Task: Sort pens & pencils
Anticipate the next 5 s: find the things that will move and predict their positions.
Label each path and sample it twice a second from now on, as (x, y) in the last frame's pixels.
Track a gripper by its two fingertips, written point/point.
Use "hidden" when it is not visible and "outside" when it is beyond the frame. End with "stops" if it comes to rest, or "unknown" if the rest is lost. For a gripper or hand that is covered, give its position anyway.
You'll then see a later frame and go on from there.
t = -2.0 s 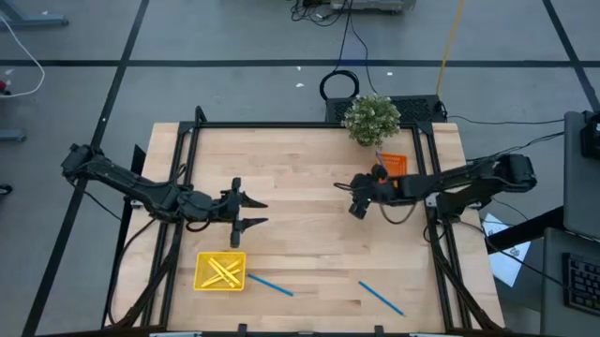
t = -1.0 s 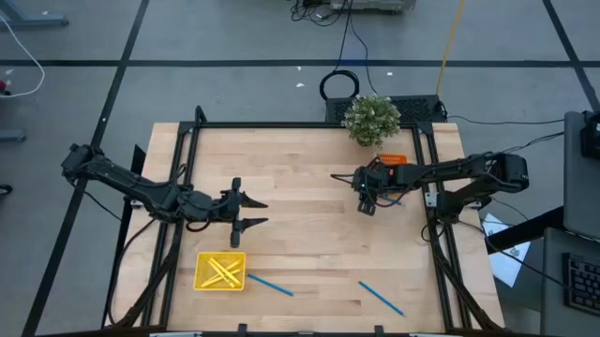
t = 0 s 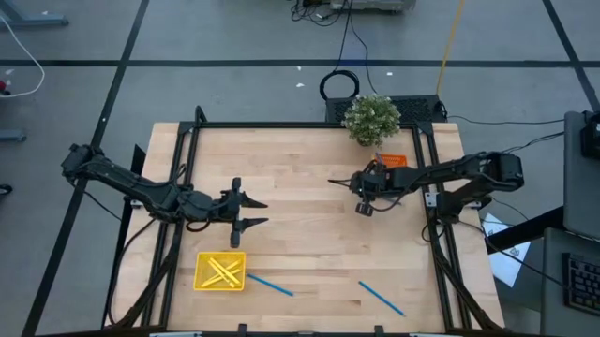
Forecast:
robot's right gripper: (360, 189)/(360, 188) (360, 186)/(360, 186) (362, 188)/(362, 188) (359, 191)/(359, 191) (356, 207)/(356, 207) (354, 216)/(354, 216) (364, 228)/(362, 217) (362, 222)/(360, 211) (362, 221)/(361, 215) (356, 219)/(356, 218) (344, 215)/(344, 215)

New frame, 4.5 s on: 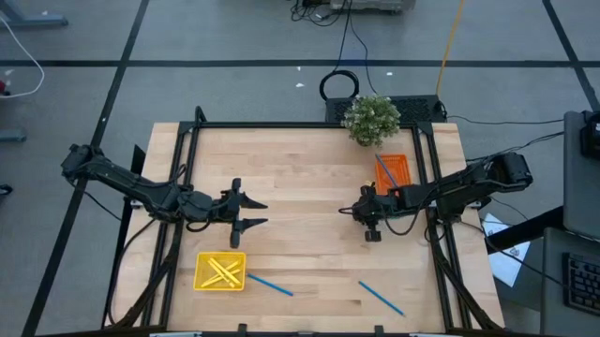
robot's left gripper: (268, 207)/(268, 220) (268, 207)/(268, 220) (268, 207)/(268, 219) (268, 207)/(268, 219) (268, 207)/(268, 219) (268, 207)/(268, 219) (268, 207)/(268, 219) (268, 207)/(268, 219) (268, 205)/(268, 217) (268, 205)/(269, 218) (287, 249)/(283, 261)
robot's right gripper: (356, 219)/(356, 218) (344, 215)/(344, 215) (345, 208)/(345, 208) (353, 177)/(353, 177) (371, 152)/(371, 152) (376, 152)/(376, 152) (377, 151)/(384, 146) (355, 193)/(354, 181) (363, 209)/(360, 195) stops

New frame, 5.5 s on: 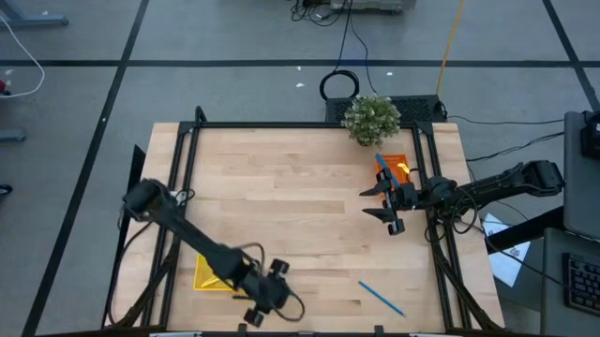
robot's left gripper: (287, 295)/(281, 306) (293, 287)/(289, 298) (295, 288)/(291, 299) (289, 292)/(288, 293) (292, 283)/(292, 283) (298, 266)/(298, 266) (276, 261)/(273, 268) (275, 261)/(269, 269) (272, 248)/(266, 255) (270, 248)/(263, 255) (267, 250)/(267, 251)

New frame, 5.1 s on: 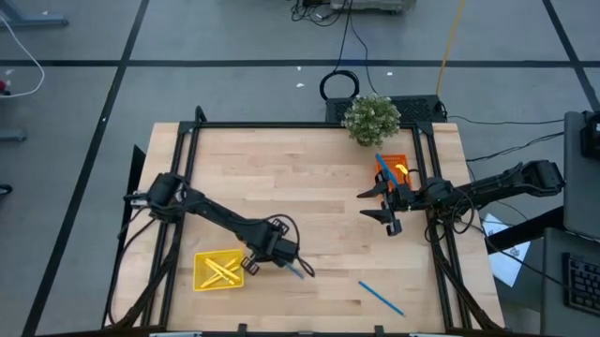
blue pen: (284, 263) (286, 266) (286, 271) (286, 268) (286, 264) (294, 248) (310, 230) (317, 218) (322, 208) (326, 200) (326, 201)
robot's left gripper: (268, 248)/(267, 249) (274, 233)/(274, 233) (264, 249)/(263, 256) (260, 258)/(258, 271) (260, 260)/(260, 260) (265, 253)/(265, 253) (277, 229)/(277, 229) (307, 226)/(307, 226) (311, 211)/(311, 211) stops
robot's right gripper: (360, 210)/(357, 197) (360, 210)/(357, 197) (360, 210)/(357, 196) (360, 210)/(357, 196) (360, 210)/(357, 196) (360, 210)/(357, 197) (359, 210)/(356, 197) (354, 215)/(351, 201) (348, 208)/(347, 194) (327, 208)/(326, 195) (330, 204)/(329, 194)

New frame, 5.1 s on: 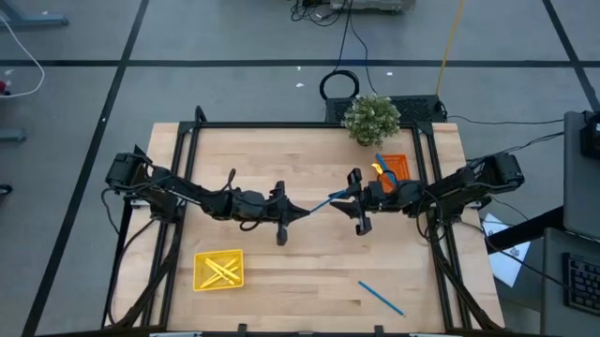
blue pen: (326, 201) (335, 197) hidden (394, 167) (391, 167) (388, 173) stops
robot's left gripper: (310, 213)/(310, 213) (295, 206)/(295, 214) (277, 196)/(278, 206) stops
robot's right gripper: (329, 202)/(329, 196) (331, 196)/(331, 195) (371, 152)/(371, 151) (388, 160)/(388, 160) (388, 166)/(393, 162) (368, 215)/(370, 207) (373, 281)/(372, 271) (408, 317)/(413, 310) (402, 320)/(407, 314) (405, 318)/(409, 314) (407, 314)/(408, 314)

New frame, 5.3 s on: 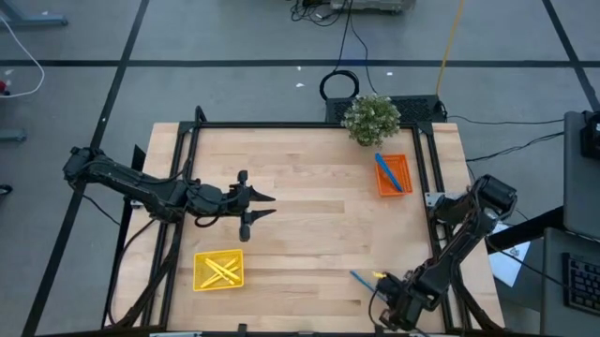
blue pen: (372, 289) (359, 290) (347, 291) (344, 291) (344, 291) (344, 291) (344, 286) (338, 267) (330, 236) (321, 212) (315, 204)
robot's right gripper: (396, 309)/(396, 309) (381, 298)/(381, 298) (371, 296)/(371, 296) (371, 300)/(372, 293) (371, 298)/(372, 292) (373, 295)/(374, 291) (375, 281)/(375, 281) (363, 272)/(363, 272) (356, 251)/(356, 251) (341, 221)/(341, 221) (336, 210)/(336, 210)

